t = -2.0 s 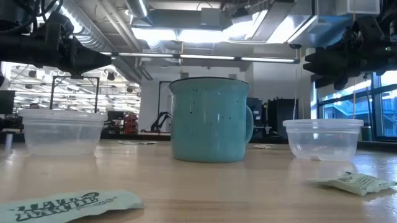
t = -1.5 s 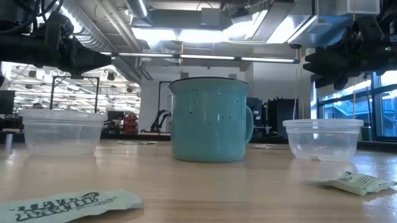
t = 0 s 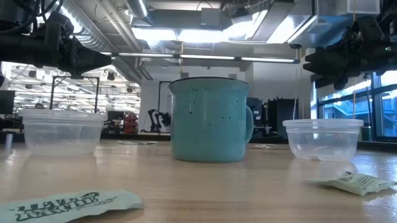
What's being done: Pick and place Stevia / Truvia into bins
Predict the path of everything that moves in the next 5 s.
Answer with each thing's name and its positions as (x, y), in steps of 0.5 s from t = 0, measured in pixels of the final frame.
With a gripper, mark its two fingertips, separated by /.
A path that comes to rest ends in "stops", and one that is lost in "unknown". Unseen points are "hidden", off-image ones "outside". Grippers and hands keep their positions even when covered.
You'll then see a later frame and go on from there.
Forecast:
robot's right gripper: (304, 60)/(303, 67) (304, 60)/(303, 67) (304, 60)/(303, 67) (304, 60)/(303, 67) (304, 60)/(303, 67) (311, 75)/(311, 83) (329, 124)/(331, 127) (334, 143)/(337, 145) (336, 157)/(339, 157) (339, 159)/(340, 159) (333, 135)/(333, 135)

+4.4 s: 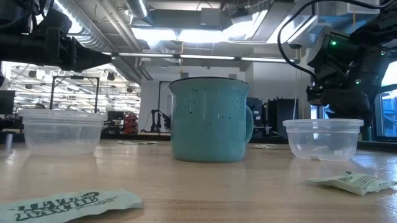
pale green sweetener packet: hidden hidden (308, 96) (319, 120) (323, 134) (323, 150) (323, 153) stops
robot's right gripper: (339, 159)/(340, 159) (334, 144)/(335, 144) (308, 102)/(308, 102) (319, 115)/(319, 115) (324, 131)/(323, 131) (300, 92)/(297, 93) (281, 92)/(279, 92) (265, 102)/(267, 103) (266, 134)/(269, 134) (267, 149)/(270, 148) (272, 151)/(272, 151)

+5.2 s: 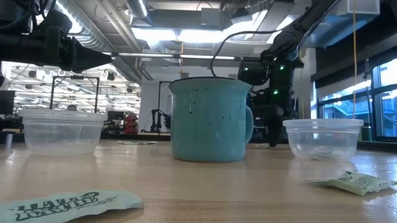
pale green sweetener packet: (266, 146) (282, 96) (307, 110) (312, 132) (317, 148) (318, 151) stops
robot's left gripper: (111, 61)/(110, 59) (111, 61)/(110, 59) (111, 61)/(110, 59) (111, 61)/(110, 59) (111, 60)/(110, 59) (110, 53)/(109, 49) (107, 8)/(98, 0) (77, 46)/(69, 36) (5, 82)/outside outside outside
robot's right gripper: (274, 145)/(274, 145) (283, 96)/(283, 96) (309, 114)/(309, 114) (314, 130)/(313, 130) (300, 86)/(298, 88) (292, 61)/(290, 64) (286, 58)/(285, 61) stops

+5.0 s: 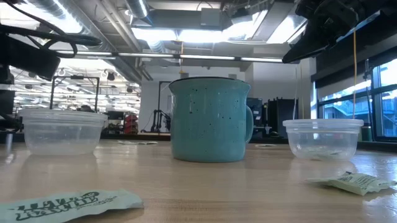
pale green sweetener packet: hidden hidden hidden hidden hidden hidden hidden (71, 123) (70, 133) (70, 144) (69, 146)
robot's left gripper: outside outside outside outside outside outside (73, 83)/(73, 82) (73, 124)/(72, 123) (87, 86)/(84, 80) (52, 59)/(32, 48) outside

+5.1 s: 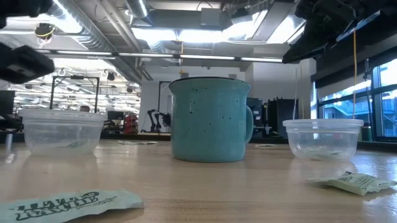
pale green sweetener packet: hidden hidden hidden hidden hidden (78, 94) (74, 110) (70, 127) (66, 143) stops
robot's left gripper: outside outside outside outside (43, 60)/(42, 59) (79, 95)/(78, 95) (63, 119)/(62, 119) (67, 113)/(65, 113) (20, 64)/(2, 52) outside outside

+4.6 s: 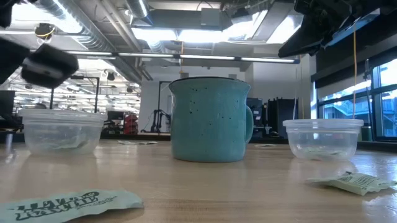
pale green sweetener packet: hidden hidden hidden hidden (68, 73) (79, 111) (70, 128) (69, 138) stops
robot's left gripper: outside outside outside outside (81, 85)/(81, 85) (76, 119)/(76, 119) (77, 114)/(76, 115) (105, 71)/(105, 69) (118, 46)/(115, 41) (114, 55)/(111, 51) (115, 55)/(112, 52)
robot's right gripper: (279, 53)/(279, 56) (279, 53)/(278, 56) (279, 53)/(278, 56) (279, 53)/(278, 56) (279, 53)/(278, 56) (279, 53)/(278, 56) (279, 53)/(278, 56) (274, 20)/(270, 24) (301, 31)/(289, 38) (332, 105)/(315, 110) (371, 183)/(346, 178)

